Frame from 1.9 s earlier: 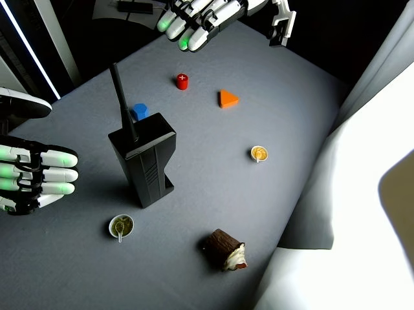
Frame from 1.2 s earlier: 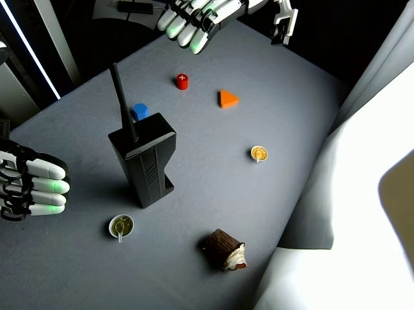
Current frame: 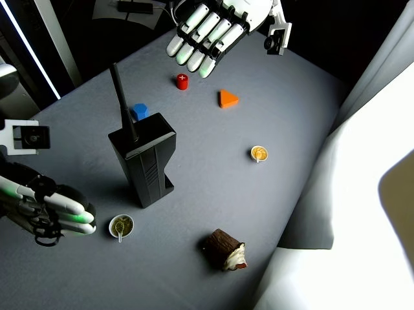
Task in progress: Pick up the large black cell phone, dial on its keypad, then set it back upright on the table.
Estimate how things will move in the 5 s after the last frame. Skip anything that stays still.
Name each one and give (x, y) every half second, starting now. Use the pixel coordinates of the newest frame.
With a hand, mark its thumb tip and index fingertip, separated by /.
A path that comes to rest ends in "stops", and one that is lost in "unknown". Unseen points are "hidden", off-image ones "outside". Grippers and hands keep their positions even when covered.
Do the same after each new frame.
large black cell phone: (144, 154) (144, 154) (144, 154) (144, 154) (144, 154) (145, 153) (145, 152) (146, 150) (141, 137) (136, 123) (126, 104)
left robot hand: (17, 75)/(84, 209) (46, 94)/(104, 221) (73, 103)/(111, 225) (96, 105)/(129, 212) (118, 106)/(146, 199) (130, 111)/(157, 185) (133, 117)/(164, 171) (137, 123)/(170, 156) (126, 111)/(166, 141) (115, 100)/(163, 125) (94, 77)/(156, 90)
right robot hand: (183, 9)/(169, 54) (177, 11)/(165, 52) (177, 14)/(165, 56) (186, 21)/(181, 63) (196, 27)/(198, 70) (199, 30)/(202, 72) (197, 30)/(197, 71) (195, 31)/(193, 70) (201, 32)/(194, 73) (207, 33)/(195, 75) (210, 45)/(187, 84)

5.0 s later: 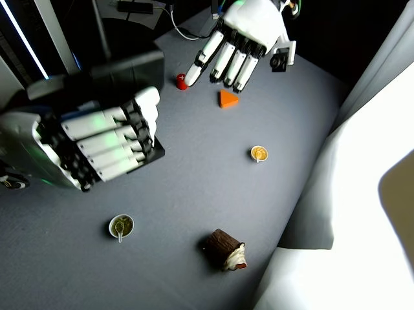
large black cell phone: (126, 104) (124, 98) (124, 97) (127, 98) (129, 97) (130, 96) (129, 97) (128, 97) (133, 104) (138, 124) (144, 132)
left robot hand: (94, 77)/(156, 90) (89, 71)/(154, 82) (89, 69)/(155, 77) (91, 70)/(157, 78) (95, 69)/(159, 77) (96, 68)/(160, 76) (94, 68)/(160, 76) (92, 68)/(160, 76) (102, 78)/(164, 86) (117, 106)/(168, 123) (125, 115)/(173, 132)
right robot hand: (210, 45)/(187, 84) (209, 59)/(183, 98) (198, 65)/(167, 105) (192, 67)/(159, 102) (211, 71)/(185, 106) (217, 72)/(192, 108) (203, 70)/(172, 105) (192, 69)/(155, 103) (197, 50)/(167, 77) (191, 42)/(163, 72) (176, 38)/(182, 100)

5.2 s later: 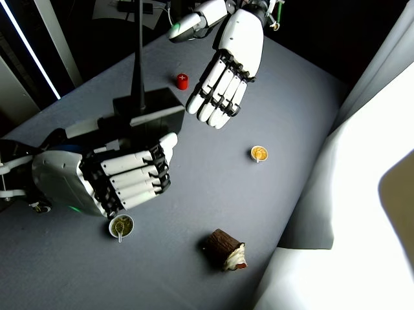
large black cell phone: (146, 136) (149, 145) (151, 148) (148, 151) (146, 151) (146, 152) (146, 152) (145, 152) (146, 155) (148, 157) (149, 158)
left robot hand: (128, 118)/(175, 135) (133, 127)/(177, 147) (135, 129)/(178, 149) (132, 133)/(174, 154) (130, 133)/(172, 155) (129, 133)/(172, 155) (128, 134)/(172, 156) (127, 134)/(176, 163) (129, 136)/(180, 175) (115, 127)/(172, 185) (88, 109)/(159, 194)
right robot hand: (169, 37)/(190, 112) (187, 44)/(207, 114) (197, 47)/(213, 112) (186, 47)/(202, 112) (173, 43)/(191, 110) (170, 42)/(189, 110) (167, 41)/(187, 110) (161, 37)/(181, 108) (155, 36)/(174, 107) (151, 36)/(171, 106) (149, 35)/(168, 106)

